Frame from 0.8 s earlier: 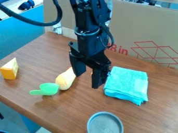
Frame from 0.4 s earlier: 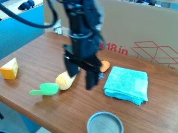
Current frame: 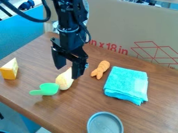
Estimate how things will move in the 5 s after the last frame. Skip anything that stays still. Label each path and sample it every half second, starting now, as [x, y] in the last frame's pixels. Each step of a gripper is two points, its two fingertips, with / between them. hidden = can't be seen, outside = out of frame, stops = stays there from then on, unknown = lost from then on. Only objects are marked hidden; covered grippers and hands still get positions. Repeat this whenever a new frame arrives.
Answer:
toy carrot with green leaves: [61, 82] [61, 82] [61, 81] [53, 69] [42, 49] [30, 35] [32, 44] [34, 50] [36, 51] [42, 49] [54, 50]
black robot gripper: [60, 68]/[75, 78] [59, 69]/[73, 78] [57, 76]/[71, 83] [50, 71]/[64, 76] [40, 51]/[53, 56] [29, 37]/[42, 41] [30, 47]/[42, 50] [33, 53]/[44, 56] [34, 54]/[45, 56] [33, 47]/[49, 49] [31, 33]/[47, 35]

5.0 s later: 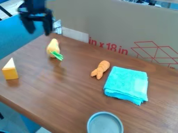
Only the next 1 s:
black robot gripper: [31, 33]/[47, 35] [51, 47]/[67, 52] [72, 61]/[86, 69]

